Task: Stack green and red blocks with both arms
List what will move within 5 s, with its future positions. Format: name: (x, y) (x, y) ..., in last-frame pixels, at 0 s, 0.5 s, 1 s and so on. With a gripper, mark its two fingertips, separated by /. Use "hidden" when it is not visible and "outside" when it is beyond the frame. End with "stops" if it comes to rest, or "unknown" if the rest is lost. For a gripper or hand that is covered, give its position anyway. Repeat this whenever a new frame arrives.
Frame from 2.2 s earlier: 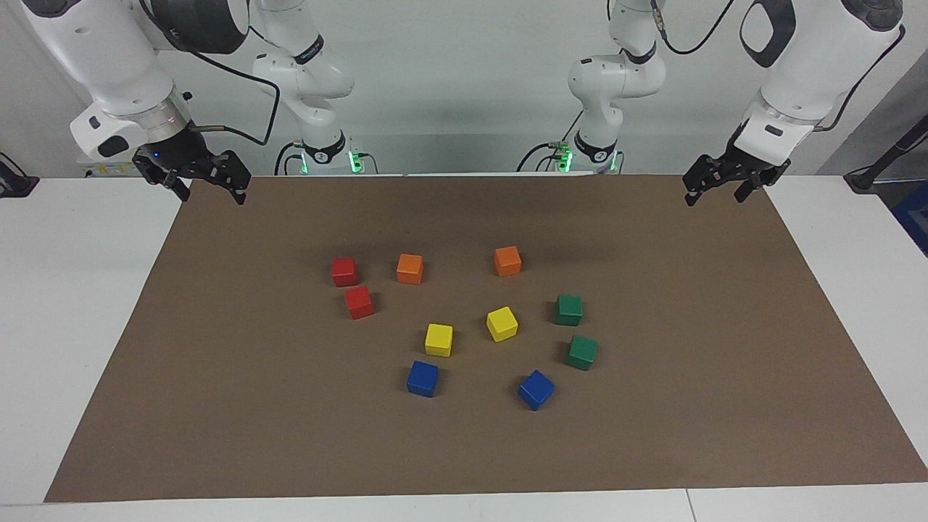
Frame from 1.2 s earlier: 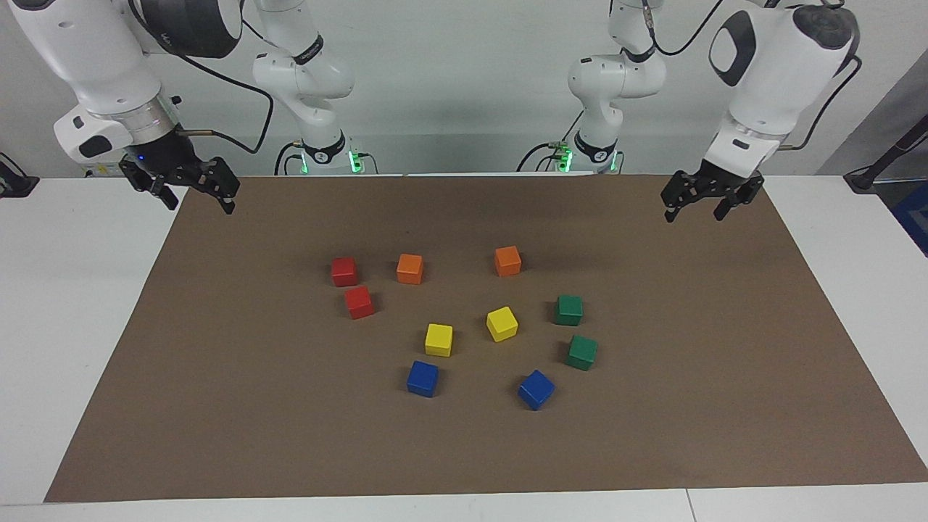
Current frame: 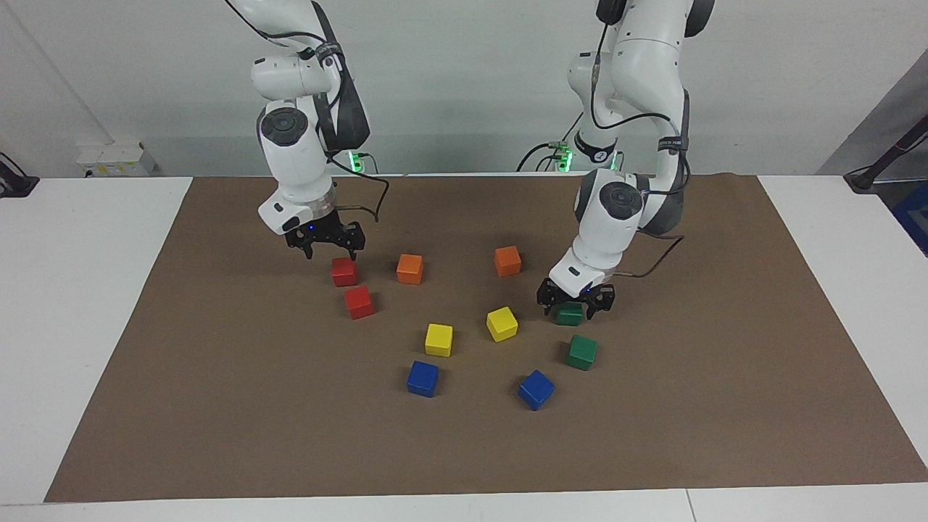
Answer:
red cube: (344, 271) (344, 271) (344, 271) (341, 272) (282, 282) (246, 302) (231, 321) stops
green cube: (568, 310) (567, 310) (564, 309) (561, 309) (576, 310) (657, 299) (734, 289) (726, 297) stops
robot's left gripper: (548, 314)/(587, 318) (541, 311)/(580, 316) (537, 305)/(575, 310) (542, 308)/(569, 311) (555, 311)/(577, 313) (664, 298)/(686, 296) (716, 291)/(736, 286) (711, 299)/(731, 297) (711, 294)/(739, 296) (741, 275)/(782, 276) (654, 298)/(698, 302)
robot's right gripper: (312, 257)/(352, 258) (325, 261)/(364, 261) (326, 271)/(364, 269) (326, 276)/(359, 274) (276, 285)/(299, 284) (220, 303)/(244, 303) (220, 326)/(244, 325) (216, 322)/(256, 320) (263, 283)/(309, 282) (331, 291)/(374, 286) (343, 293)/(384, 285)

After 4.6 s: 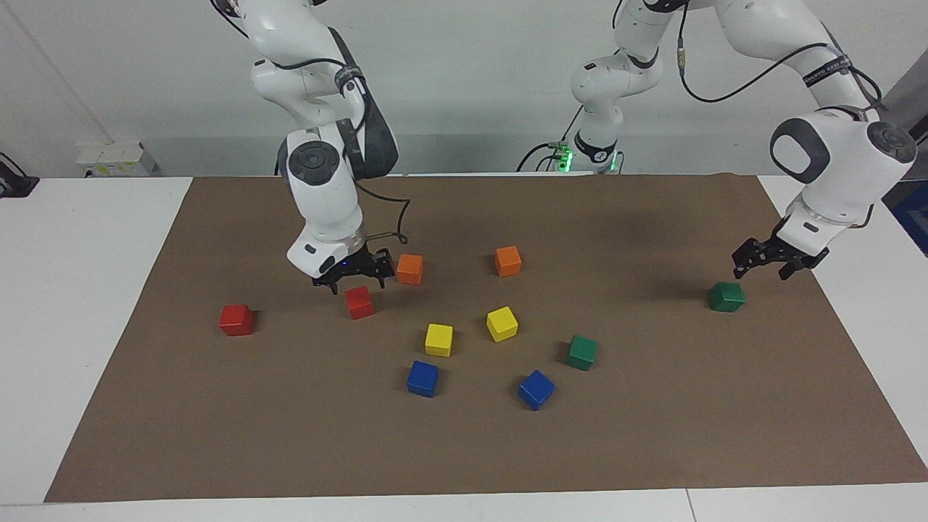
red cube: (358, 302) (358, 302) (358, 302) (358, 302) (357, 300) (273, 286) (231, 286) (220, 294) (221, 304) stops
green cube: (581, 352) (581, 352) (581, 352) (581, 352) (581, 352) (581, 354) (626, 336) (697, 306) (758, 278) (751, 284) (747, 291)
robot's left gripper: (739, 276)/(781, 277) (638, 302)/(681, 308) (563, 333)/(605, 344) (567, 346)/(609, 357) (562, 355)/(603, 366) (566, 357)/(592, 364) (586, 351)/(611, 356) (716, 293)/(742, 295) (741, 281)/(764, 285) (736, 286)/(759, 291) (729, 294)/(751, 298)
robot's right gripper: (337, 291)/(380, 286) (342, 294)/(383, 285) (341, 297)/(381, 287) (339, 306)/(378, 296) (347, 303)/(369, 298) (273, 285)/(300, 282) (204, 277)/(230, 277) (212, 293)/(237, 293) (211, 303)/(235, 303) stops

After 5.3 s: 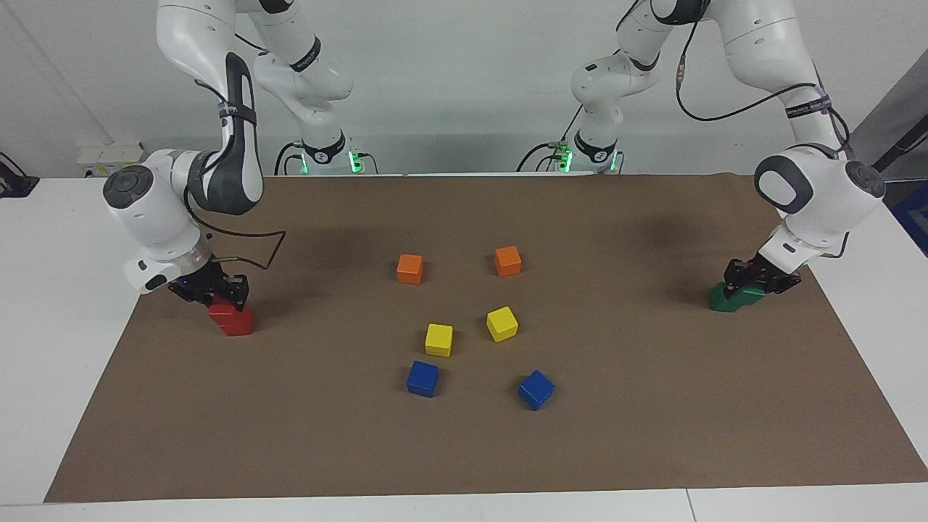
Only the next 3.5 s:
robot's left gripper: (730, 295)/(752, 299) (719, 295)/(754, 301) (725, 286)/(765, 294) (763, 240)/(812, 247) (743, 204)/(788, 201) (722, 199)/(768, 198) (712, 196)/(758, 196) (712, 195)/(758, 195)
robot's right gripper: (215, 308)/(239, 308) (215, 307)/(239, 307) (206, 305)/(248, 305) (206, 274)/(253, 271) (187, 190)/(239, 188) (178, 189)/(230, 188) stops

